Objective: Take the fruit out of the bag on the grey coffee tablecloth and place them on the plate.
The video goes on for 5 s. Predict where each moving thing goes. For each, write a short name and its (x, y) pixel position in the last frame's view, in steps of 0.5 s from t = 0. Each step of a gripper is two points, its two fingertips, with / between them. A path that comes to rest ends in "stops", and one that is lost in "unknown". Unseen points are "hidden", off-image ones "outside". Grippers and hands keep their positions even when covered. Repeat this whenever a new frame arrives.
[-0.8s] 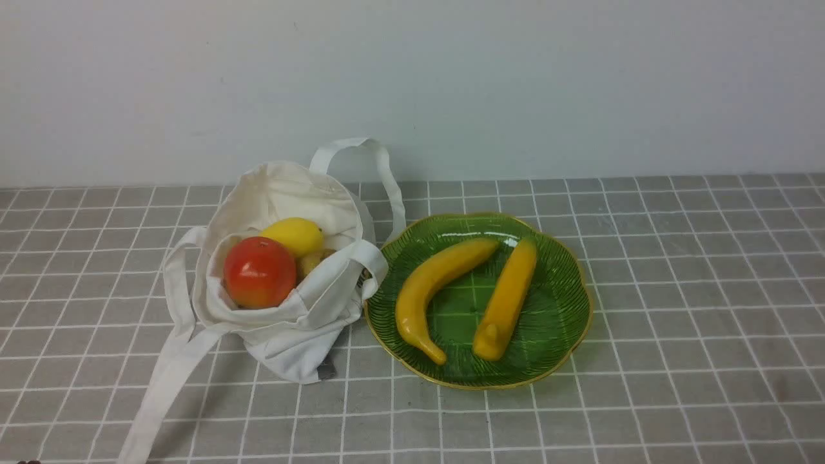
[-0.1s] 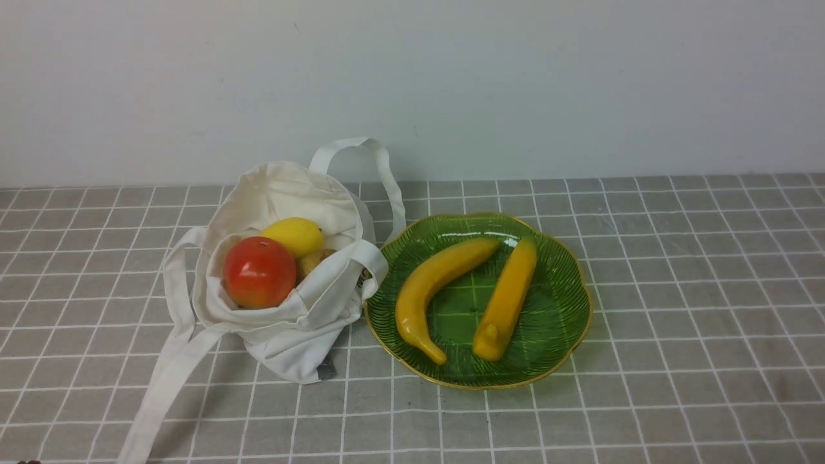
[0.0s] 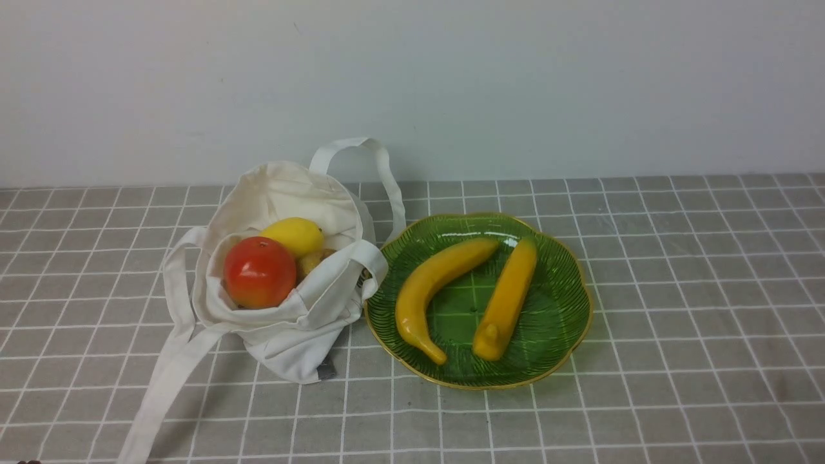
red round fruit: (259, 272) (259, 272) (259, 272) (259, 272) (259, 272) (259, 272) (262, 276) (267, 270) (284, 223) (300, 176) (375, 220)
robot's left gripper: outside outside outside (115, 428)/(115, 428) outside (201, 281)/(209, 280) (209, 246)/(265, 240) (242, 258)/(299, 265) (238, 267)/(285, 277) (226, 145)/(282, 150) (431, 234)/(479, 240)

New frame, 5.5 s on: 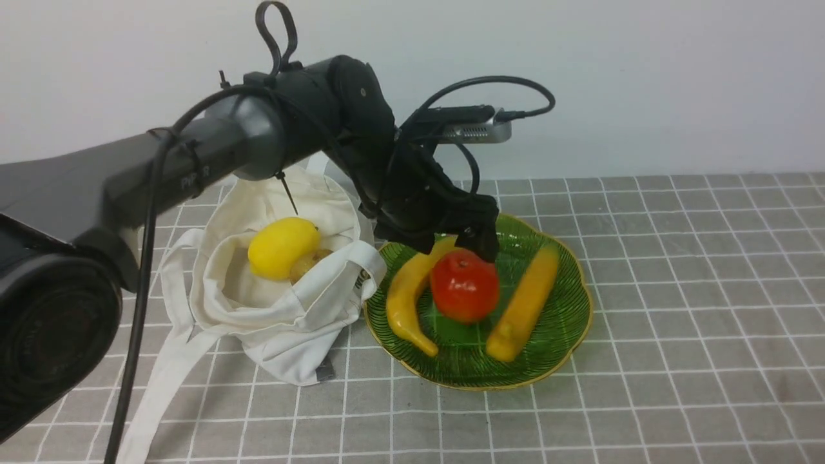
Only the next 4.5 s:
robot's left gripper: (436, 248)/(493, 255) (429, 132)/(438, 135) (260, 140)/(260, 140) (203, 391)/(203, 391) outside (120, 454)/(120, 454) outside stops

